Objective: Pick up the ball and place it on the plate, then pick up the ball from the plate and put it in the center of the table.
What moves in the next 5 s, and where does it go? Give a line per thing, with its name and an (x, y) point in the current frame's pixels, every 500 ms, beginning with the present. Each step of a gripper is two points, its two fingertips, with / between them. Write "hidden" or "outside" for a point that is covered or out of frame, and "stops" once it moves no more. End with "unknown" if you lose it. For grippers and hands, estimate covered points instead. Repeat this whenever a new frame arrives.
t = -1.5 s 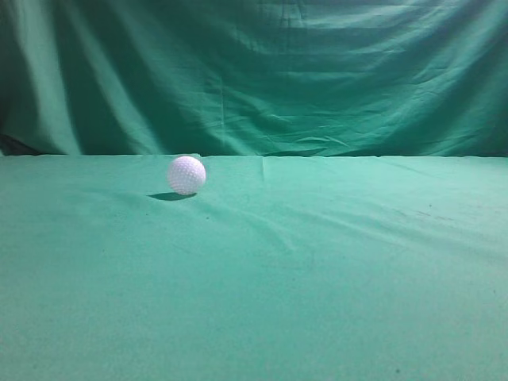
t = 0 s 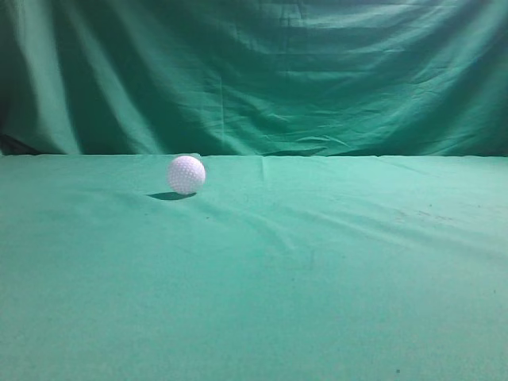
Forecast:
white dimpled ball: (186, 175) (186, 175) (186, 175) (186, 175) (186, 175) (186, 175) (186, 175) (182, 162) (165, 98) hidden hidden
left black gripper: outside outside outside outside (85, 39)/(94, 35) (154, 124)/(181, 122) (163, 168)/(216, 166) (162, 173)/(209, 175) (153, 108)/(189, 111) outside outside

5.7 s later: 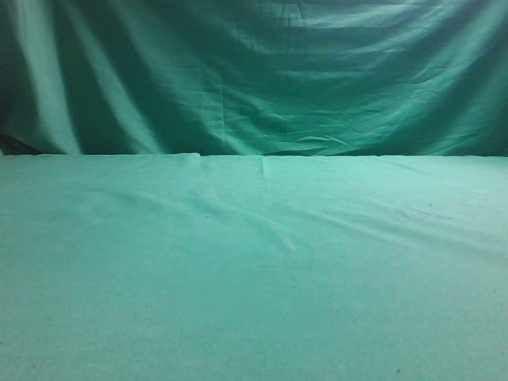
white dimpled ball: hidden hidden hidden hidden (70, 286) (180, 316) (263, 310) (302, 306) (318, 303) stops
right black gripper: outside outside outside outside outside outside outside outside (406, 11)/(419, 14) (347, 136)/(381, 121) (254, 332)/(319, 291)

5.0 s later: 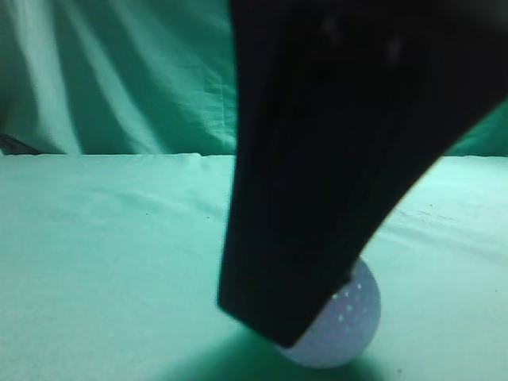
white dimpled ball: (319, 302) (318, 300) (296, 254) (229, 159) (146, 83) (158, 158) (164, 177) stops
right black gripper: (256, 328)/(321, 286) (263, 365)/(311, 325) (259, 318)/(297, 280) (192, 200)/(235, 179) (119, 102)/(165, 98) (136, 178)/(178, 171) (126, 164)/(188, 157) outside outside outside outside

